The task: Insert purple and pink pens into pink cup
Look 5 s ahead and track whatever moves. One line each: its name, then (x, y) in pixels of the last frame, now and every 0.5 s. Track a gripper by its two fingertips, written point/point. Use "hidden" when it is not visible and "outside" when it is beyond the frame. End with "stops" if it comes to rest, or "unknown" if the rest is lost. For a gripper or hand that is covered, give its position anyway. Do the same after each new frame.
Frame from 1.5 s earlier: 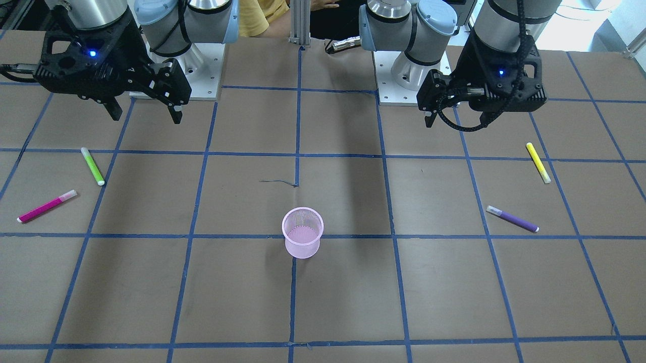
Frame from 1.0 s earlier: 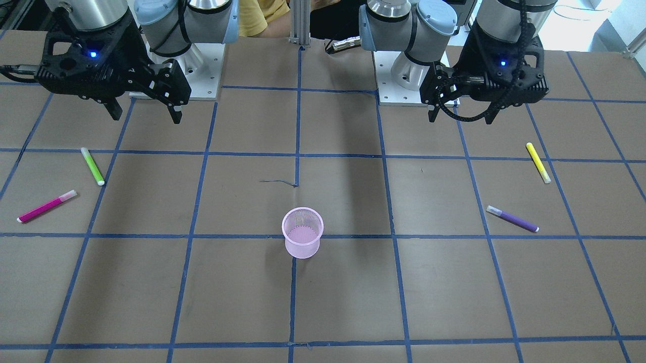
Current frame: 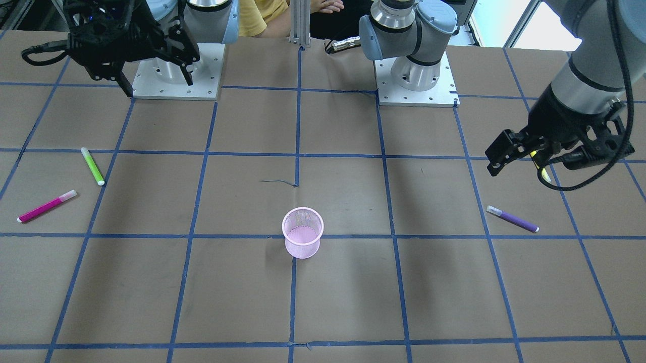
pink pen: (46, 207) (46, 207) (46, 207) (46, 207) (46, 207) (46, 207) (46, 207) (46, 207) (45, 206) (39, 203) (41, 195)
purple pen: (513, 219) (513, 219) (513, 219) (513, 219) (513, 219) (513, 219) (513, 219) (513, 220) (517, 220) (527, 218) (530, 212)
robot's left gripper: (534, 164)/(492, 173) (565, 179)/(538, 197) (558, 189)/(539, 208) (545, 214)/(532, 233) (530, 215)/(521, 230) (527, 215)/(519, 230) (527, 218)/(520, 232) (524, 223)/(520, 232) (525, 228)/(524, 232) (540, 228)/(538, 232) (546, 219)/(543, 223)
robot's right gripper: (189, 83)/(135, 93) (171, 73)/(119, 96) (89, 79)/(39, 111) (31, 100)/outside outside outside (21, 194)/(31, 220) (31, 198)/(41, 223) (35, 200)/(42, 219) (36, 208)/(38, 213) (21, 200)/(21, 206)

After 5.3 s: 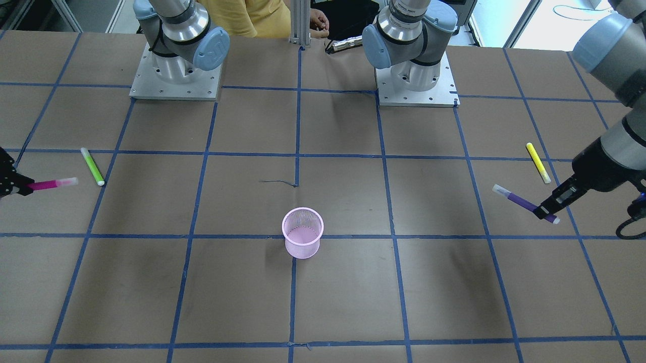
pink pen: (47, 185) (114, 180) (182, 175) (232, 180) (269, 192) (284, 202) (291, 213) (294, 226) (300, 229) stops
purple pen: (526, 205) (509, 200) (491, 196) (482, 193) (480, 192) (478, 192) (476, 193) (474, 193) (468, 195) (428, 207) (380, 222)
robot's left gripper: (541, 212)/(537, 216) (517, 205)/(511, 207) (499, 203)/(493, 205) (495, 202)/(489, 204) (493, 201)/(487, 203) (492, 202)/(486, 204) (490, 202)/(484, 204) (488, 202)/(482, 204) (483, 203)/(478, 205) (439, 228)/(432, 230) (376, 233)/(370, 235)
robot's right gripper: (31, 187)/(30, 194) (86, 166)/(84, 174) (163, 160)/(161, 167) (225, 173)/(222, 180) (263, 185)/(261, 190) (286, 199)/(284, 205) (284, 199)/(281, 204) (286, 199)/(282, 207) (283, 192)/(272, 214) (241, 187)/(223, 211) (206, 165)/(176, 186)

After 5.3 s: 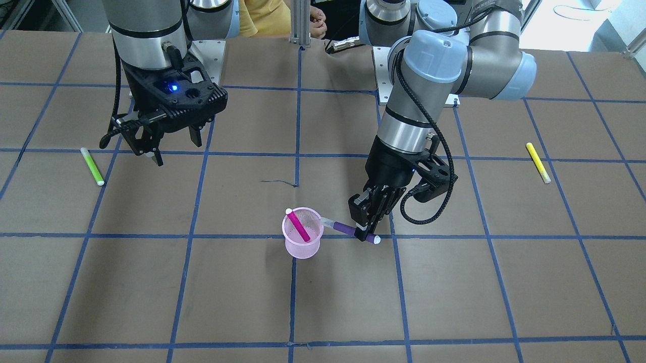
purple pen: (350, 231) (337, 234) (333, 233) (328, 225) (325, 220) (323, 217) (319, 220) (313, 227) (308, 234) stops
robot's left gripper: (364, 235)/(359, 238) (352, 235)/(348, 239) (347, 234)/(343, 238) (343, 226)/(339, 230) (339, 217)/(334, 221) (338, 215)/(334, 219) (336, 215)/(331, 219) (345, 209)/(328, 225) (360, 204)/(333, 226) (413, 201)/(380, 220) (469, 172)/(428, 179)
robot's right gripper: (196, 144)/(160, 162) (199, 132)/(147, 149) (188, 131)/(128, 141) (184, 131)/(124, 131) (200, 130)/(144, 128) stops

